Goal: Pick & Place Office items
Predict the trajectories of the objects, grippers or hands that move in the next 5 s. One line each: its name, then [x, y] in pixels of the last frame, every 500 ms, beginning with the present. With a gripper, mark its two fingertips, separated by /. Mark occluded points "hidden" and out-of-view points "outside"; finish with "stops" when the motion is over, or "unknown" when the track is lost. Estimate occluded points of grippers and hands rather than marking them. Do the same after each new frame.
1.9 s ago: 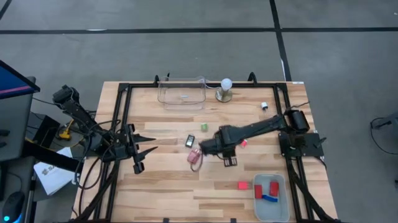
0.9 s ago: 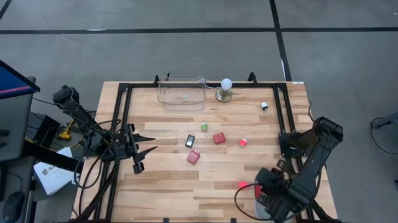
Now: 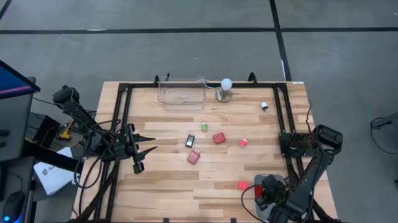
robot's left gripper: [155, 139]/[157, 146] [155, 139]/[157, 146] [155, 139]/[157, 146] [155, 139]/[157, 146] [156, 142]/[158, 149] [157, 141]/[158, 148] [156, 138]/[158, 145] [157, 139]/[158, 146] [155, 128]/[158, 134] [164, 123]/[170, 136] [180, 118]/[185, 127]
robot's right gripper: [265, 190]/[270, 187] [265, 189]/[271, 185] [264, 190]/[271, 184] [255, 190]/[262, 183] [236, 173]/[240, 163] [214, 139]/[221, 131] [196, 138]/[197, 129] [196, 141]/[193, 135] [201, 156]/[199, 151] [215, 192]/[212, 183] [223, 203]/[220, 194]

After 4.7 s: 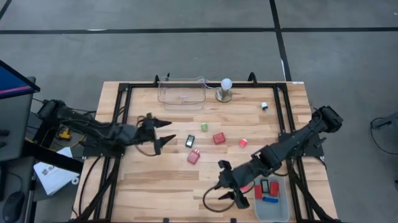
robot's left gripper: [172, 123]/[176, 135] [180, 116]/[186, 124] [180, 127]/[187, 134] [186, 132]/[193, 139] [187, 134]/[195, 141] [189, 132]/[195, 138] [190, 136]/[194, 140] [186, 127]/[194, 133] [190, 132]/[187, 144] [192, 140]/[182, 146] [195, 137]/[185, 144]
robot's right gripper: [219, 199]/[215, 190] [226, 202]/[224, 192] [235, 205]/[235, 196] [239, 206]/[239, 197] [243, 207]/[242, 197] [246, 209]/[244, 199] [245, 209]/[244, 199] [246, 209]/[245, 199] [247, 209]/[246, 199] [248, 209]/[247, 200] [249, 211]/[249, 201]

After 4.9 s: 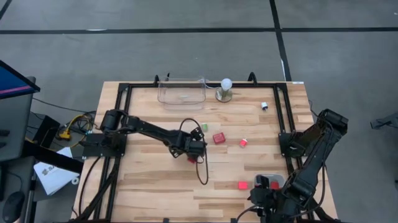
robot's left gripper: [195, 137]/[185, 144] [199, 140]/[190, 148] [198, 134]/[191, 144] [189, 137]/[182, 147] [192, 133]/[186, 143] [197, 129]/[192, 140] [196, 119]/[198, 131] [183, 129]/[188, 140] [183, 132]/[188, 142] [182, 135]/[186, 145] [184, 136]/[186, 141]

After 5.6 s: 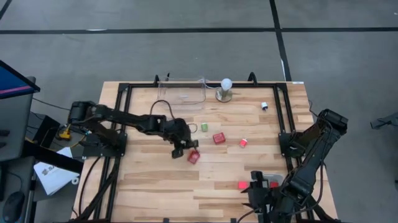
black charger: [192, 144] [192, 177] [198, 178] [200, 179] [200, 178] [200, 178] [200, 178] [213, 181] [228, 186] hidden hidden
robot's left gripper: [188, 144]/[188, 149] [191, 172]/[187, 178] [199, 176]/[194, 181] [202, 175]/[196, 181] [201, 175]/[196, 181] [202, 175]/[197, 181] [202, 174]/[196, 181] [204, 168]/[198, 176] [202, 144]/[199, 155] [177, 142]/[174, 154] [169, 145]/[166, 157]
robot's right gripper: [242, 203]/[241, 193] [230, 190]/[228, 181] [220, 184]/[216, 174] [210, 184]/[206, 175] [205, 187]/[201, 179] [204, 184]/[200, 177] [203, 184]/[202, 181] [207, 190]/[206, 187] [228, 190]/[227, 187] [254, 176]/[255, 173] [268, 182]/[269, 180]

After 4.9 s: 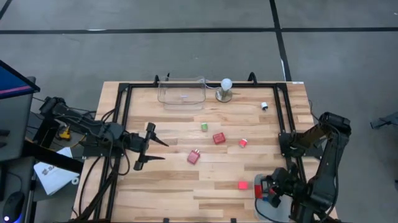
robot's right gripper: [266, 179]/[267, 177] [268, 186]/[270, 184] [268, 188]/[271, 183] [260, 186]/[264, 178] [244, 186]/[245, 176] [240, 184]/[241, 173] [239, 189]/[240, 178] [241, 189]/[242, 178] [242, 193]/[242, 183] [239, 186]/[239, 180] [215, 172]/[216, 165]

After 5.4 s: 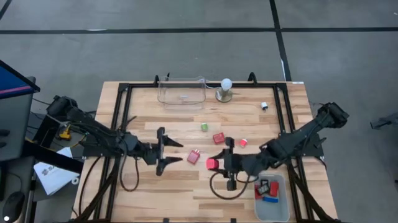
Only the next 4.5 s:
bright pink-red block: [212, 164] [215, 174] [215, 180] [211, 180] [209, 181] [206, 180] stops
robot's left gripper: [183, 147]/[183, 159] [198, 165]/[197, 176] [207, 172]/[205, 184] [207, 177]/[204, 189] [208, 179]/[205, 190] [209, 176]/[206, 188] stops
robot's right gripper: [208, 167]/[208, 160] [213, 174]/[212, 168] [214, 189]/[212, 183] [210, 185]/[207, 179] [208, 186]/[205, 180] [206, 186]/[202, 180] [205, 186]/[201, 180] [205, 186]/[201, 180] [203, 186]/[197, 173] [202, 184]/[196, 172]

